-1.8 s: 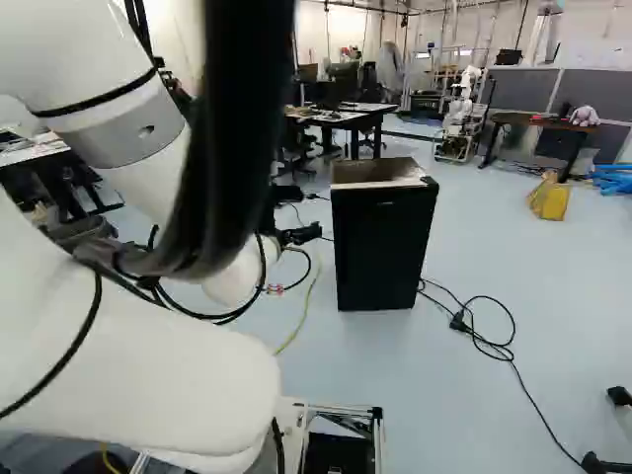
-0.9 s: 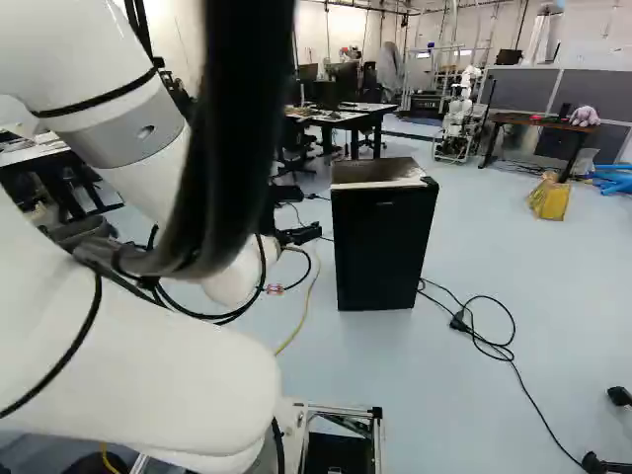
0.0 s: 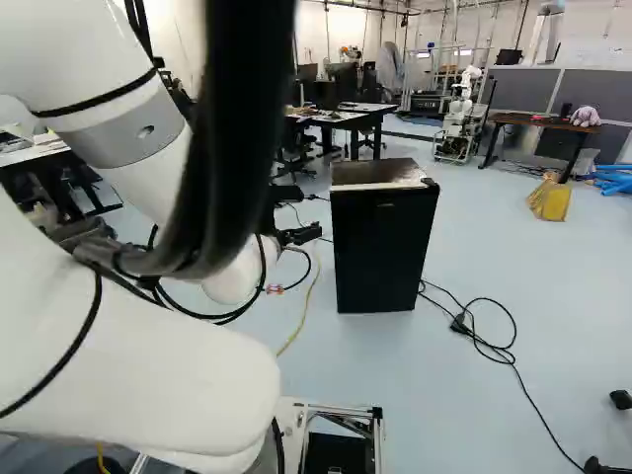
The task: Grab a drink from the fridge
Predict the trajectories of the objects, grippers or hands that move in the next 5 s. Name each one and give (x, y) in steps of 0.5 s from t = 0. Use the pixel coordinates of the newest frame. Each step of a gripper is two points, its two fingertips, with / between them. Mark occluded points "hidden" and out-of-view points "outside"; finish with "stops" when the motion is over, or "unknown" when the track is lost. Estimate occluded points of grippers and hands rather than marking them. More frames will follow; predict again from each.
black mini fridge door: (381, 250) (381, 253) (382, 255) (382, 258) (382, 260) (380, 262) (378, 263) (374, 263) (369, 263) (364, 263) (362, 263)

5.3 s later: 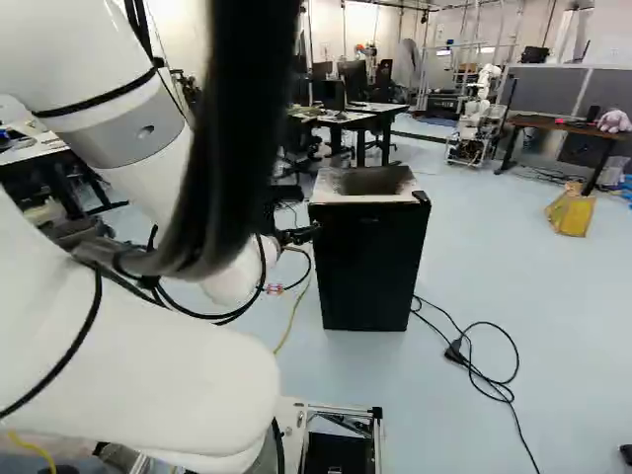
robot gripper with orange fingertips: (302, 196)/(321, 228) (302, 196)/(321, 228) (302, 196)/(321, 228) (302, 195)/(320, 228) (302, 194)/(319, 227) (300, 192)/(316, 226) (298, 192)/(313, 225) (295, 192)/(310, 224) (292, 191)/(307, 222) (290, 191)/(308, 219) (290, 194)/(315, 218)

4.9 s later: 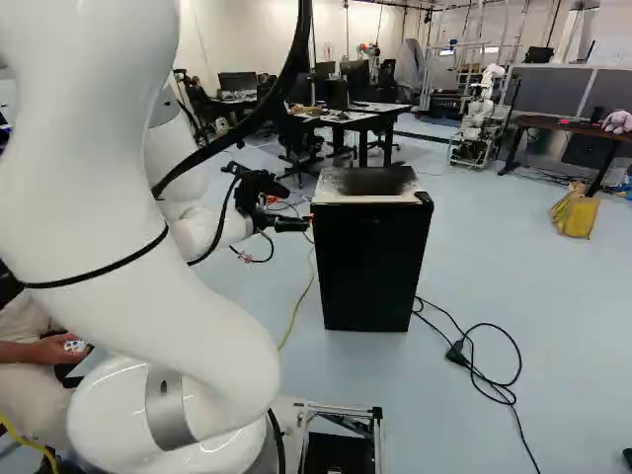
robot gripper with orange fingertips: (289, 193)/(313, 217) (291, 200)/(322, 222) (295, 205)/(325, 225) (294, 209)/(325, 227) (291, 213)/(321, 229) (288, 217)/(317, 230) (285, 215)/(314, 229) (285, 212)/(312, 226) (289, 209)/(314, 225) (293, 208)/(316, 226) (296, 208)/(317, 228)

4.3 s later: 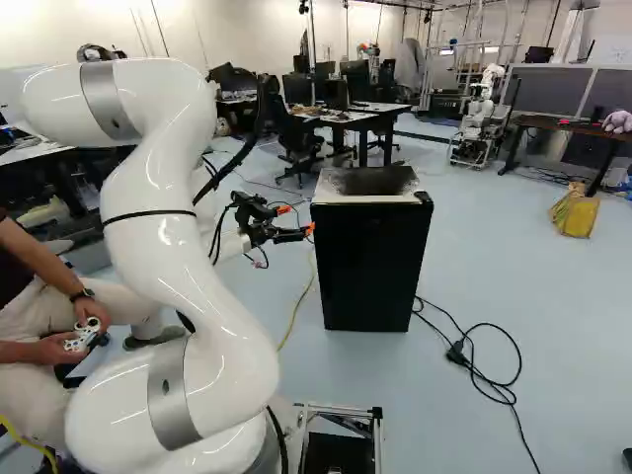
robot gripper with orange fingertips: (291, 207)/(315, 225) (294, 208)/(317, 227) (298, 209)/(319, 229) (301, 210)/(320, 231) (304, 211)/(321, 232) (306, 210)/(322, 233) (307, 208)/(324, 232) stops

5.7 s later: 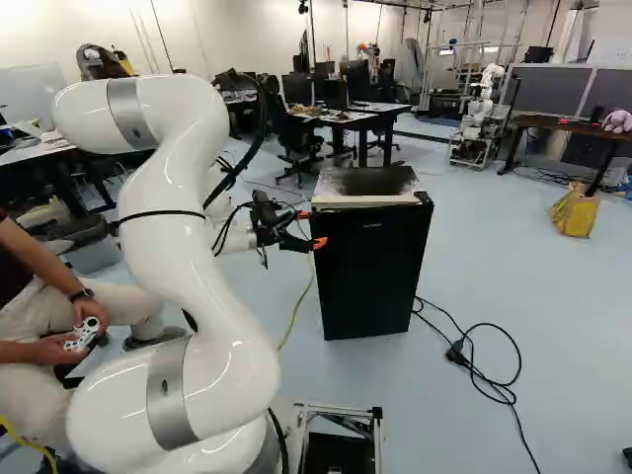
black mini fridge door: (370, 271) (371, 278) (372, 279) (371, 278) (371, 278) (373, 282) (374, 285) (377, 289) (383, 294) (388, 299) (397, 304)
robot gripper with orange fingertips: (311, 214)/(327, 239) (314, 217)/(328, 242) (316, 220)/(328, 247) (318, 223)/(329, 251) (316, 226)/(329, 256) (321, 230)/(330, 262) (326, 234)/(331, 268) (335, 239)/(335, 276) (350, 247)/(343, 285) (364, 255)/(350, 295) (385, 261)/(362, 302)

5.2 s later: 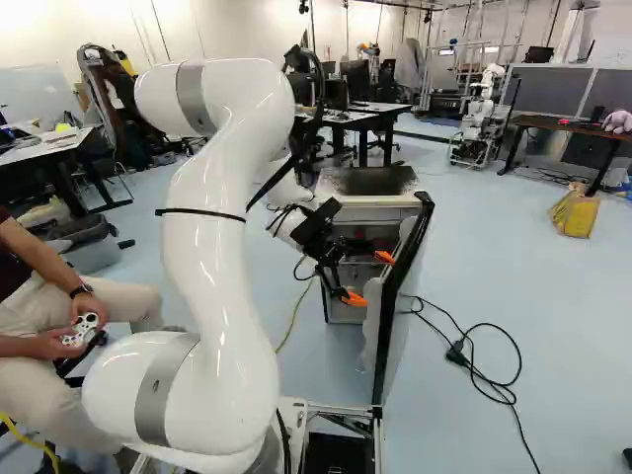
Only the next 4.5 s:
black mini fridge door: (401, 306) (414, 310) (431, 311) (446, 311) stops
robot gripper with orange fingertips: (395, 263)/(367, 304) (419, 267)/(387, 307) (442, 269)/(403, 306) (461, 271)/(418, 307) (457, 261)/(427, 302) (450, 251)/(436, 296) (436, 241)/(441, 284) (425, 235)/(444, 274) (416, 232)/(445, 265) (412, 229)/(445, 260)

